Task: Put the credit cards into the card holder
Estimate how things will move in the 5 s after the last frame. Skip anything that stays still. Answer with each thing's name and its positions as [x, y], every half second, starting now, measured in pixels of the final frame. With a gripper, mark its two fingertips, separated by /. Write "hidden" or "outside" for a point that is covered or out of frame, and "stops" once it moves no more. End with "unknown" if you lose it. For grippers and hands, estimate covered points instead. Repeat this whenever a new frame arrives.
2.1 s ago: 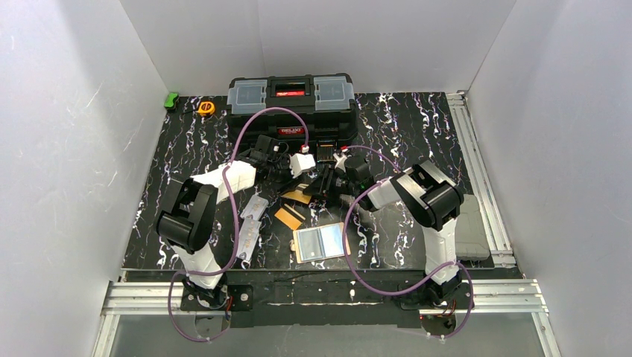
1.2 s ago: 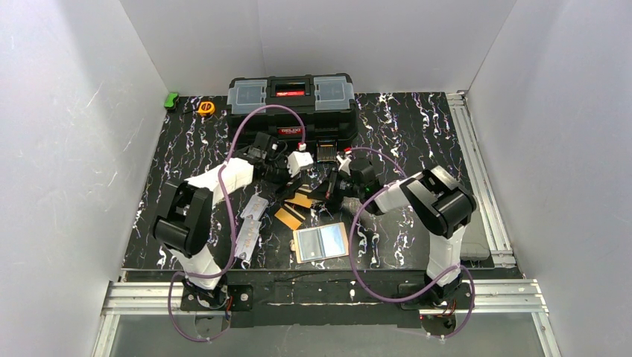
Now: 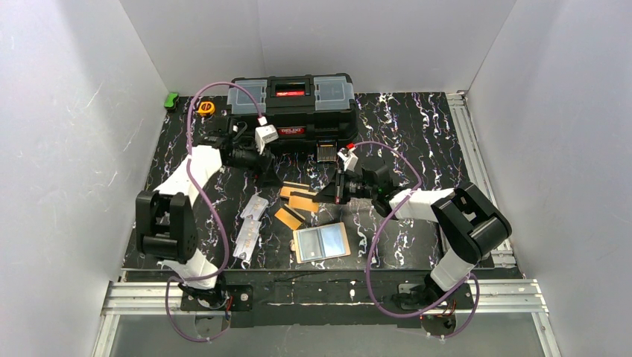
orange card with black stripe: [304, 202] [300, 201] [299, 200] [302, 200] [306, 200] [309, 199] [313, 205] [315, 208] [314, 206] [311, 202] [309, 199]
left gripper: [272, 186]/[282, 184] [277, 191]/[286, 190] [278, 190]/[285, 189] [276, 187]/[283, 187] [274, 184]/[281, 185] [272, 182]/[279, 183] [274, 181]/[282, 182] [275, 178]/[284, 179] [276, 183]/[286, 183] [283, 200]/[295, 194] [293, 203]/[300, 190]
right gripper: [313, 200]/[315, 196] [309, 199]/[311, 195] [308, 198]/[310, 194] [311, 198]/[313, 194] [314, 198]/[316, 194] [317, 198]/[319, 194] [321, 204]/[323, 200] [323, 208]/[325, 204] [323, 206]/[325, 202] [320, 203]/[322, 199] [319, 200]/[321, 196]

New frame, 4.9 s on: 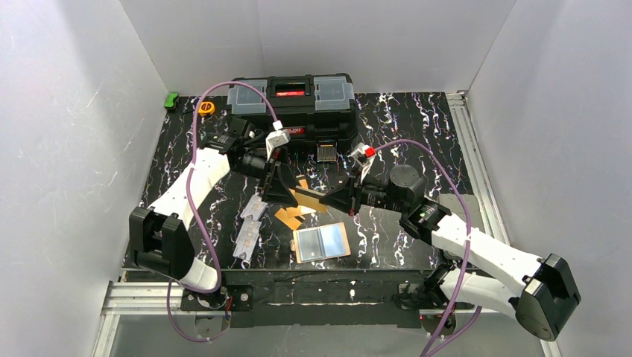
orange card with black stripe: [309, 199] [309, 197] [308, 199] [307, 211] [306, 212] [305, 218] [320, 238] [327, 239] stops
left gripper: [292, 204]/[300, 189] [295, 199]/[298, 193] [295, 197]/[298, 194] [294, 207]/[297, 203] [294, 208]/[298, 204] [294, 209]/[300, 204] [285, 237]/[293, 233] [287, 245]/[294, 242] [292, 248]/[299, 244] stops
right gripper: [319, 201]/[321, 197] [318, 200]/[321, 194] [316, 206]/[326, 190] [312, 194]/[315, 182] [306, 208]/[309, 197] [306, 214]/[309, 209] [323, 234]/[326, 230] [330, 237]/[332, 233] stops

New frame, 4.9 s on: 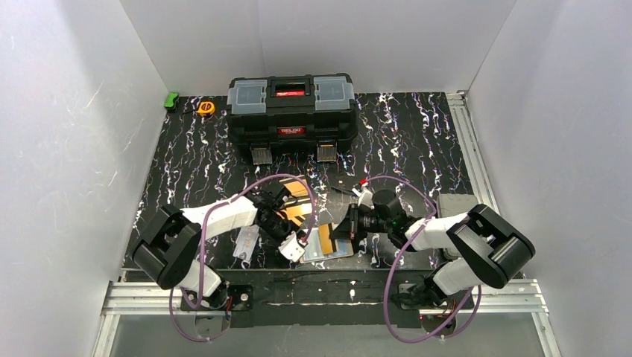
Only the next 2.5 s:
orange card with black stripe: [327, 238] [336, 234] [342, 233] [342, 235] [344, 238] [340, 243]
left gripper: [295, 250]/[302, 244] [299, 250]/[306, 244] [303, 250]/[309, 244] [307, 253]/[313, 245] stops
right gripper: [331, 236]/[333, 232] [340, 233]/[342, 229] [346, 233]/[348, 229] [346, 235]/[348, 231] [347, 238]/[349, 234] [343, 242]/[345, 238]

